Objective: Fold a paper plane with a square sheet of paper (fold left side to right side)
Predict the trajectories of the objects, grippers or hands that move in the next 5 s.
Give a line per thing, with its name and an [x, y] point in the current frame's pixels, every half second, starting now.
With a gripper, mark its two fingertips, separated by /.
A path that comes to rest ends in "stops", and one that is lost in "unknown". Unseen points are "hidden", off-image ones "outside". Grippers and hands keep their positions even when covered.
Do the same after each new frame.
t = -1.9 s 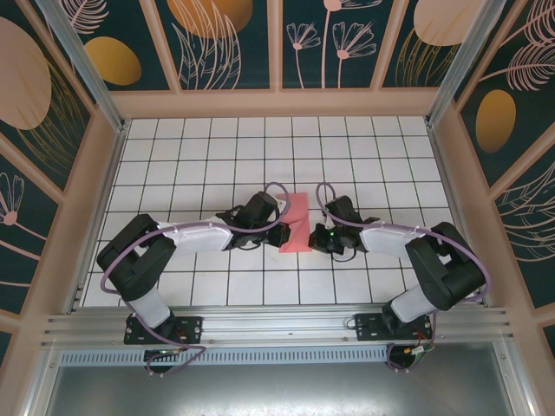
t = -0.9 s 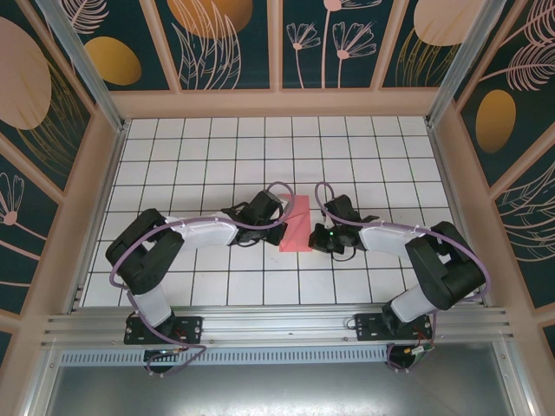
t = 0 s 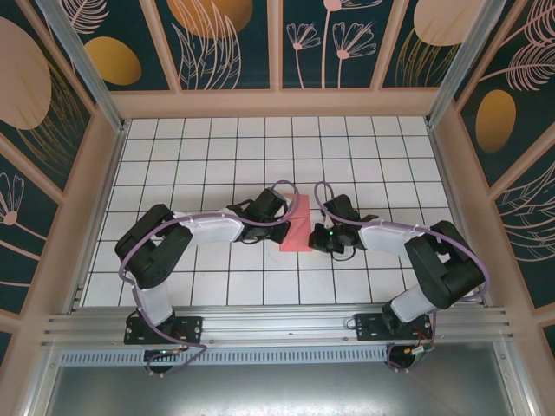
robot's left gripper: [283, 229]/[284, 229] [283, 231]/[284, 231] [282, 230]/[283, 230] [282, 230]/[283, 230] [283, 231]/[284, 231] [283, 231]/[284, 231] [283, 231]/[284, 231] [283, 231]/[284, 231] [281, 221]/[288, 224] [287, 241]/[292, 242] [284, 243]/[288, 244]
robot's right gripper: [311, 245]/[311, 245] [311, 244]/[311, 244] [310, 244]/[311, 244] [310, 244]/[310, 244] [311, 243]/[311, 243] [302, 224]/[303, 224] [294, 224]/[294, 224] [298, 227]/[298, 227] stops

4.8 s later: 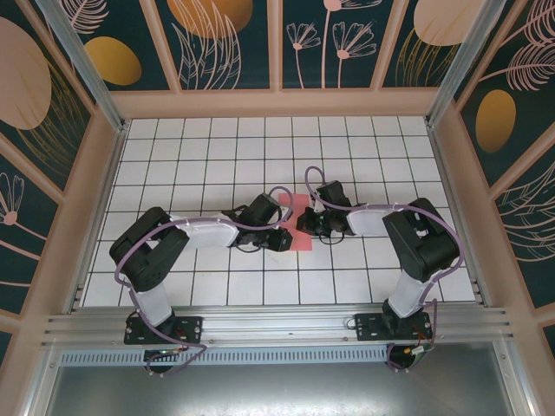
robot's left gripper: [286, 242]/[290, 243] [284, 246]/[285, 246] [278, 249]/[279, 249] [281, 240]/[283, 240] stops
robot's right gripper: [298, 227]/[298, 227] [298, 227]/[298, 227] [298, 228]/[298, 228] [298, 228]/[298, 228] [299, 227]/[299, 227] [291, 232]/[291, 232] [293, 236]/[293, 236] [300, 227]/[300, 227] [309, 219]/[309, 219] [297, 218]/[297, 218] [299, 225]/[299, 225]

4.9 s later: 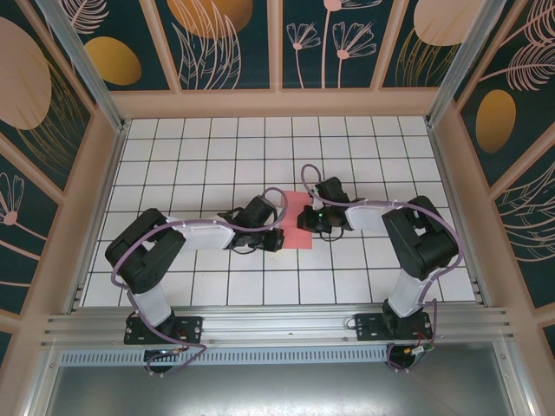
pink sheet of paper: [297, 220] [297, 220] [297, 220] [297, 220] [297, 220] [297, 220] [297, 220] [297, 218] [298, 214] [302, 182] [302, 131]
robot's left gripper: [280, 242]/[281, 242] [292, 236]/[293, 236] [289, 237]/[290, 237] [284, 241]/[285, 241] [274, 247]/[274, 247] [267, 220]/[278, 222] [282, 221]/[285, 221] [278, 218]/[278, 218] [276, 216]/[279, 216] [240, 180]/[261, 180] [269, 155]/[274, 163]
robot's right gripper: [299, 225]/[299, 225] [299, 225]/[299, 225] [299, 225]/[299, 225] [300, 225]/[300, 225] [300, 225]/[300, 225] [302, 202]/[316, 205] [308, 210]/[324, 215] [301, 220]/[315, 225] [293, 218]/[298, 220] [309, 182]/[309, 182] [303, 146]/[304, 146]

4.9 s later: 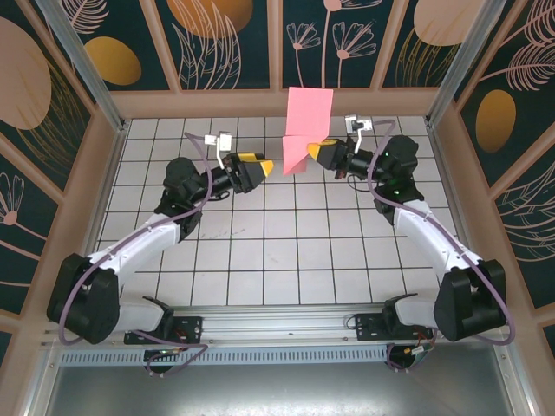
pink sheet of paper: [305, 130] [292, 136] [288, 141] [268, 160] [266, 193] [269, 214] [273, 217] [278, 215] stops
robot's left gripper: [263, 157]/[271, 163] [282, 153]/[283, 160] [284, 158]/[284, 158] [266, 173]/[266, 173] [260, 218]/[261, 218] [271, 227]/[273, 228] [284, 217]/[300, 221] [264, 196]/[281, 194] [242, 207]/[256, 201] [249, 214]/[262, 207] [254, 214]/[267, 208]
robot's right gripper: [309, 146]/[309, 146] [294, 150]/[294, 150] [296, 156]/[299, 152] [342, 159]/[372, 166] [366, 171]/[397, 183] [371, 175]/[402, 187] [363, 179]/[394, 190] [329, 191]/[337, 194] [288, 195]/[291, 196] stops

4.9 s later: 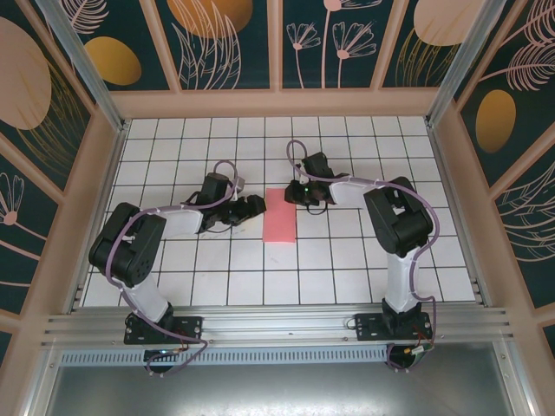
robot's left gripper: [253, 214]/[266, 208] [256, 216]/[270, 209] [258, 217]/[271, 211] [262, 219]/[275, 214] [264, 220]/[275, 215] [268, 218]/[271, 217] [268, 221]/[268, 221] [269, 220]/[270, 219] [270, 220]/[270, 219] [270, 220]/[271, 220] [262, 217]/[272, 212]
robot's right gripper: [287, 197]/[290, 198] [289, 194]/[293, 194] [292, 199]/[295, 199] [292, 199]/[295, 199] [292, 199]/[295, 199] [291, 198]/[294, 199] [290, 194]/[310, 191] [269, 257]/[292, 236] [266, 249]/[283, 231] [271, 235]/[274, 231] [273, 235]/[273, 235]

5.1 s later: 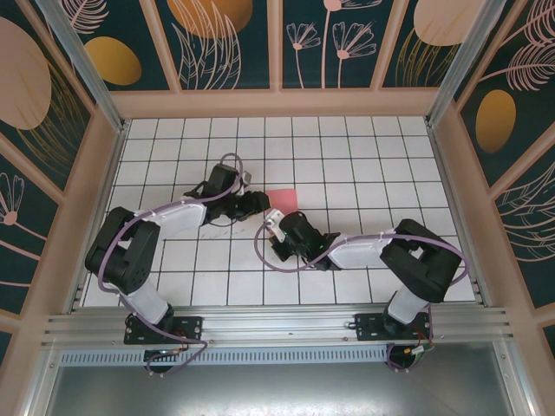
robot's left gripper: [259, 211]/[269, 206] [276, 196]/[280, 195] [281, 206]/[283, 206] [281, 206]/[283, 205] [281, 206]/[283, 205] [281, 206]/[283, 205] [281, 206]/[283, 205] [281, 206]/[283, 205] [281, 206]/[283, 205] [280, 201]/[286, 200] [271, 193]/[274, 193]
robot's right gripper: [273, 235]/[273, 235] [273, 235]/[273, 235] [274, 232]/[274, 232] [285, 223]/[285, 223] [290, 219]/[290, 219] stops

